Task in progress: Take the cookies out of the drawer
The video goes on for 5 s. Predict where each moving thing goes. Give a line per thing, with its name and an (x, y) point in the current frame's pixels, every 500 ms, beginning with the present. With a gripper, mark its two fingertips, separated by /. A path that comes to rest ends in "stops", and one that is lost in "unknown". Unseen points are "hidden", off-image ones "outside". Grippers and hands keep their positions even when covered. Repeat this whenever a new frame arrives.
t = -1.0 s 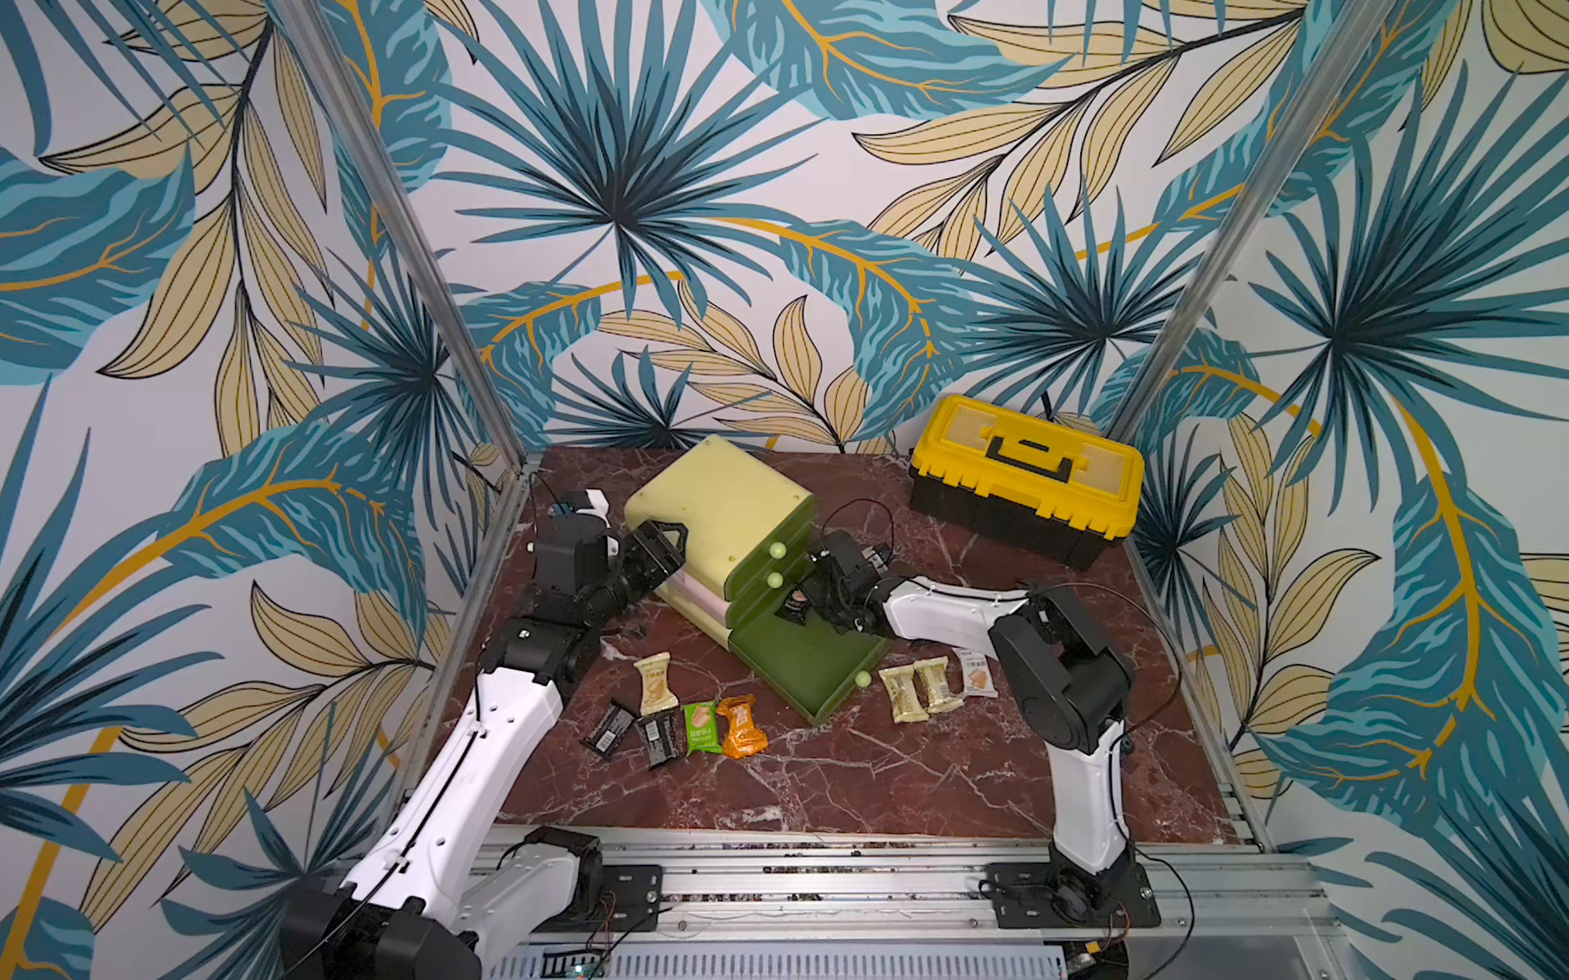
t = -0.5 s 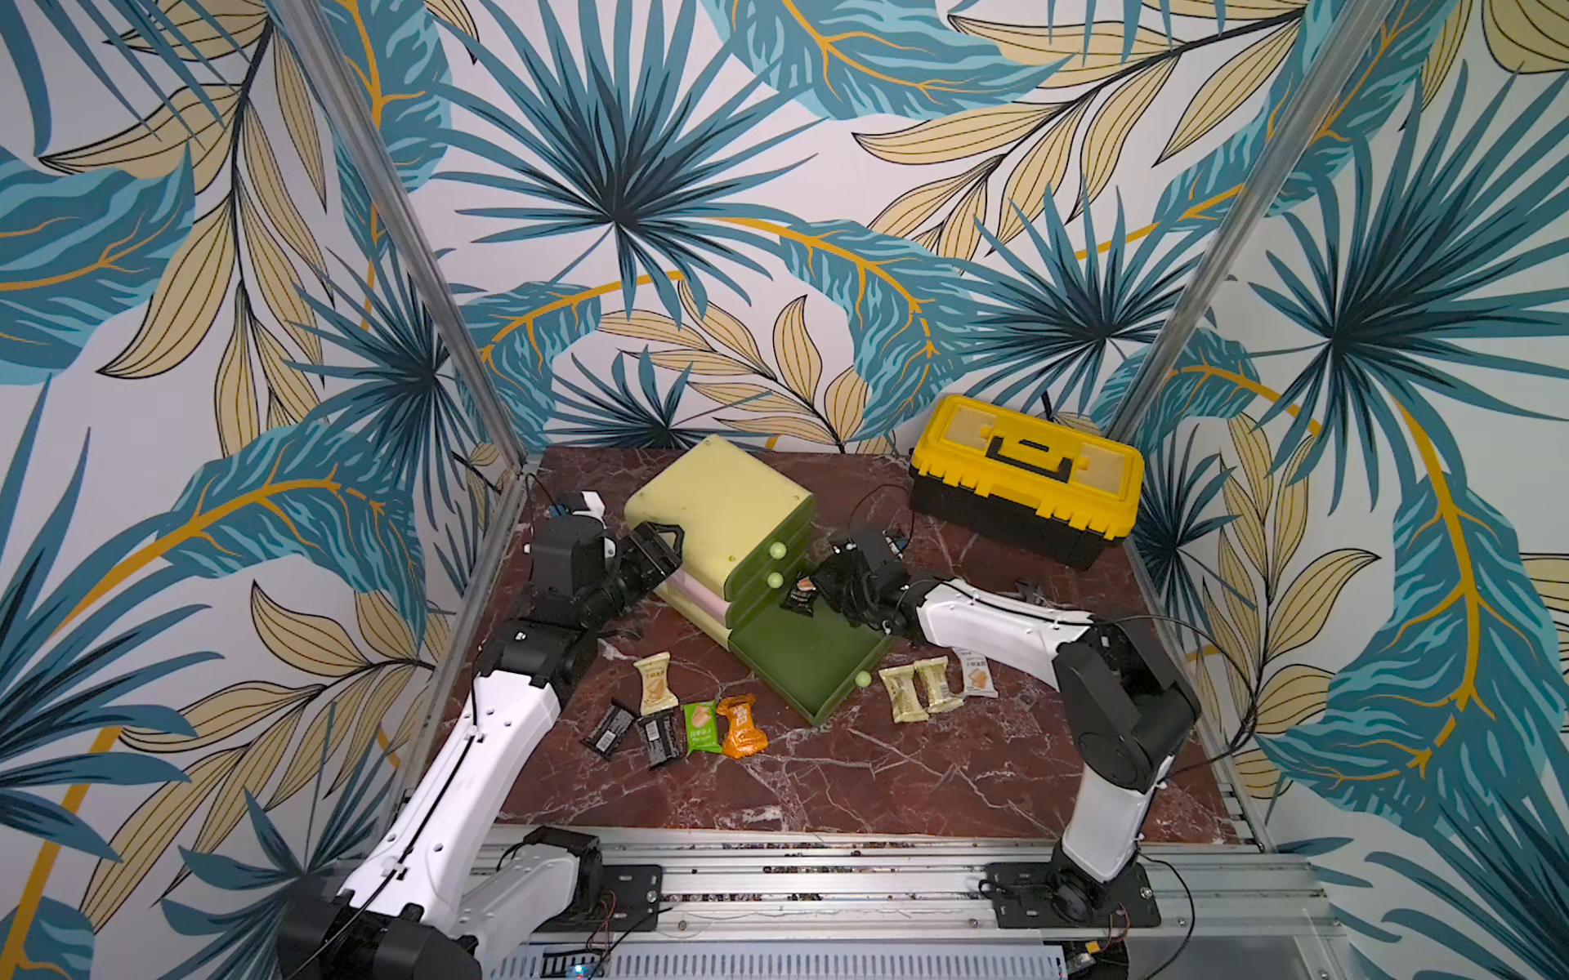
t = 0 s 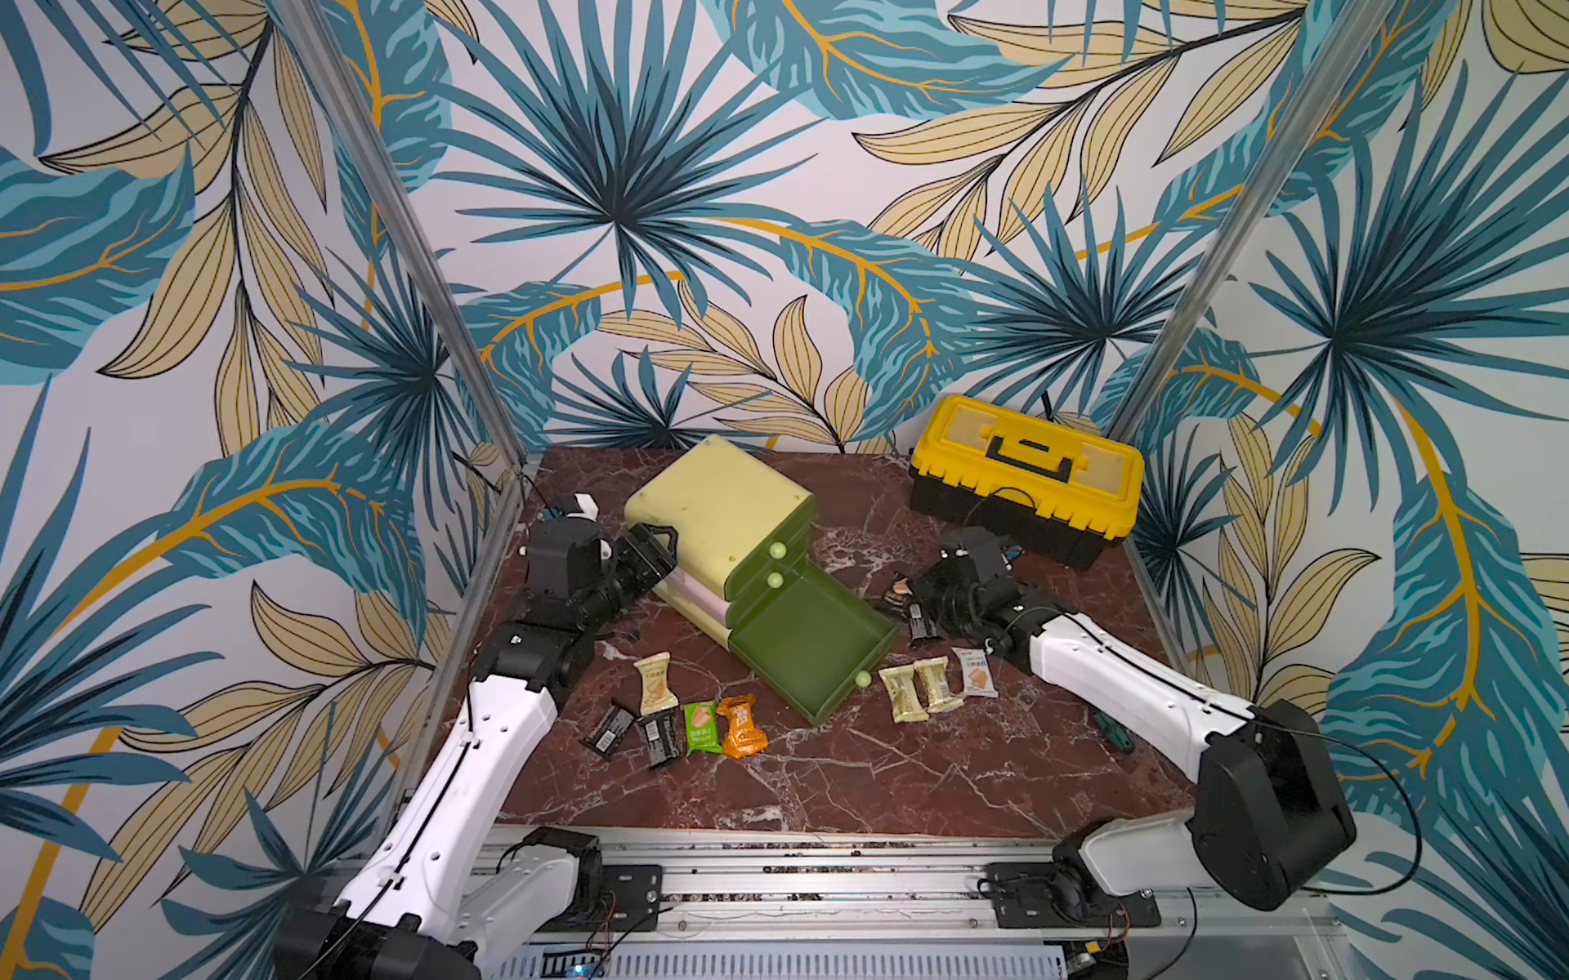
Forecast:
dark cookie packet: (897, 598) (933, 607) (961, 615) stops
green drawer: (811, 642) (811, 642) (811, 642) (811, 642) (811, 642) (811, 642) (811, 641) (809, 639) (802, 635) (780, 622) (743, 600)
robot's left gripper: (644, 558)/(672, 532) (636, 563)/(666, 536) (633, 565)/(662, 538) (632, 566)/(661, 539) (660, 494)/(691, 471) (696, 479)/(731, 463) (698, 502)/(734, 491) stops
robot's right gripper: (915, 582)/(915, 582) (973, 572)/(973, 572) (954, 592)/(954, 592) (955, 576)/(978, 577) (910, 605)/(932, 602) (877, 671)/(897, 663) (865, 672)/(883, 668) (855, 684)/(869, 679) (849, 676)/(861, 671) (826, 655)/(838, 651) (791, 623)/(802, 620)

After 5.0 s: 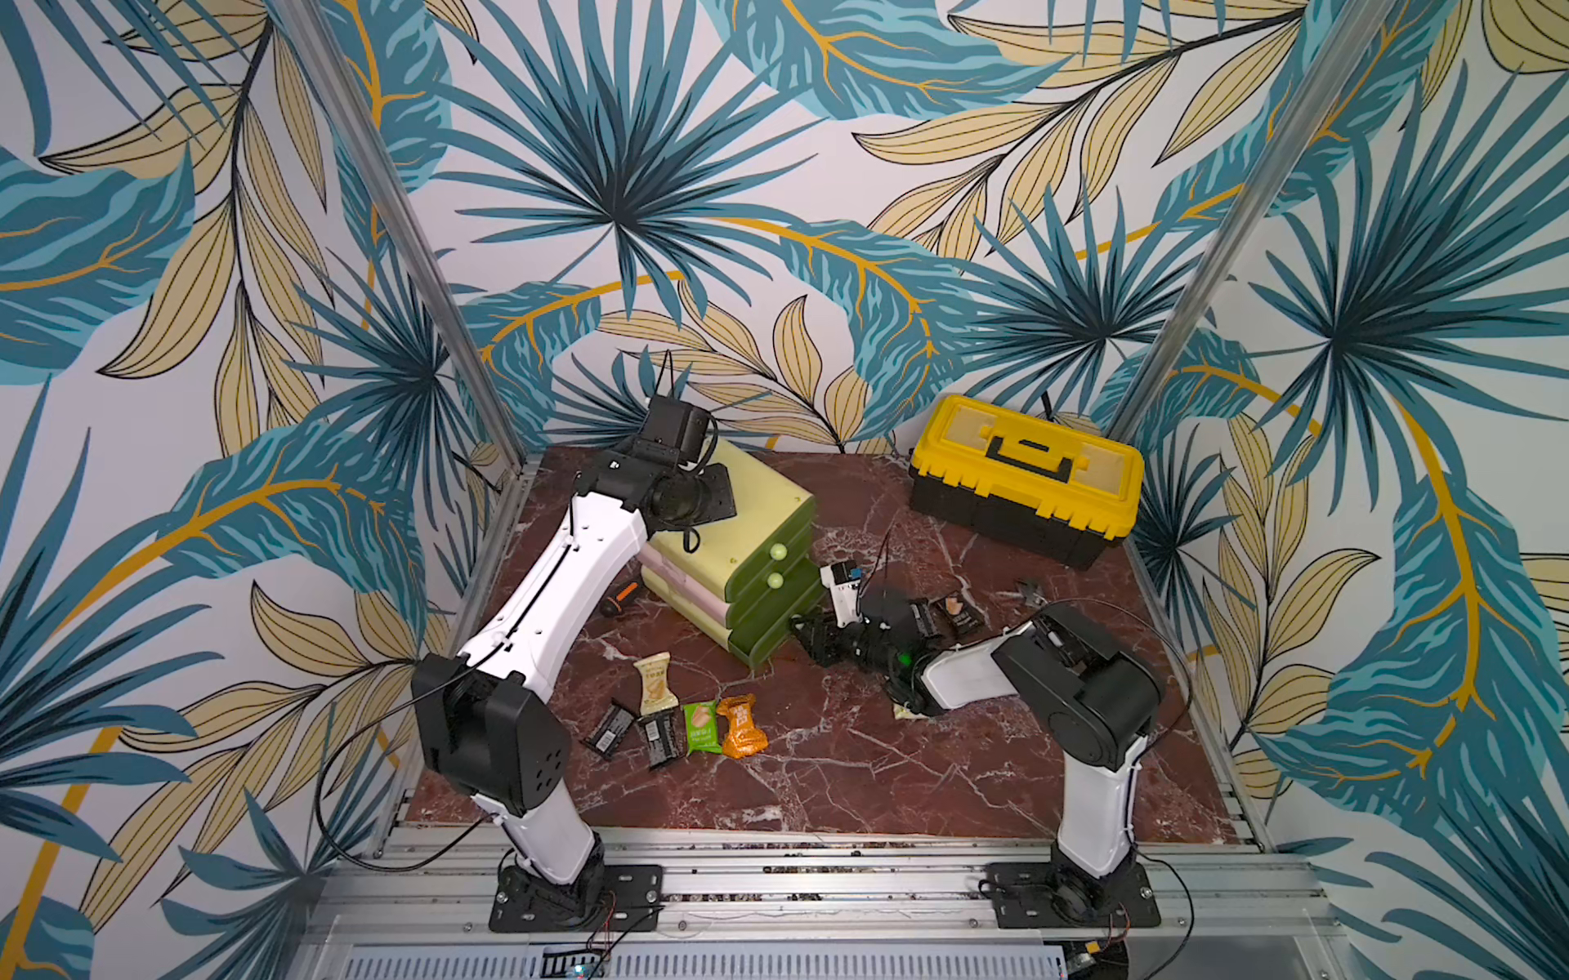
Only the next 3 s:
robot's left gripper: (700, 508)/(730, 500) (701, 508)/(731, 500) (667, 494)/(714, 480) (515, 558)/(584, 527) (547, 607)/(610, 589) (568, 596)/(628, 586) (574, 588)/(634, 582)
robot's right gripper: (791, 623)/(802, 620) (768, 605)/(779, 602) (800, 619)/(816, 613) (982, 556)/(1026, 561) (1000, 592)/(1041, 596) (998, 581)/(1043, 586) (990, 580)/(1049, 586)

